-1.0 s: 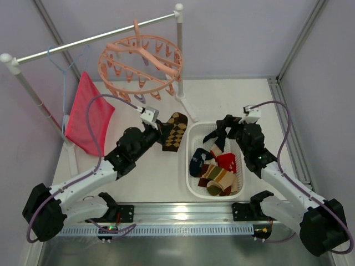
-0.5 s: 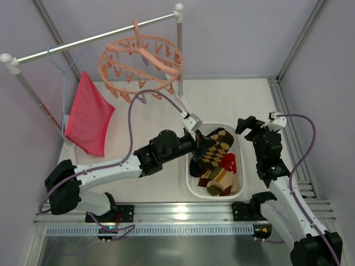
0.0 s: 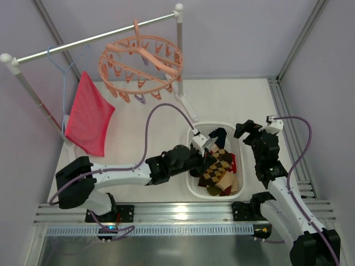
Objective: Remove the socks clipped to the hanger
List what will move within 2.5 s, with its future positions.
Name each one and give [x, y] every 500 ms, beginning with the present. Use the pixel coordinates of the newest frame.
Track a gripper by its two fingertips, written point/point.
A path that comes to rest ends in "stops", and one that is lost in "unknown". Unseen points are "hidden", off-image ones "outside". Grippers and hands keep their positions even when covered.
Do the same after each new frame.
brown and yellow argyle sock: [216, 168] [211, 165] stops
robot's left gripper: [217, 160]/[217, 160] [205, 155]/[219, 170] [173, 146]/[190, 158] [128, 133]/[147, 131] [120, 138]/[140, 134] [120, 139]/[140, 135]

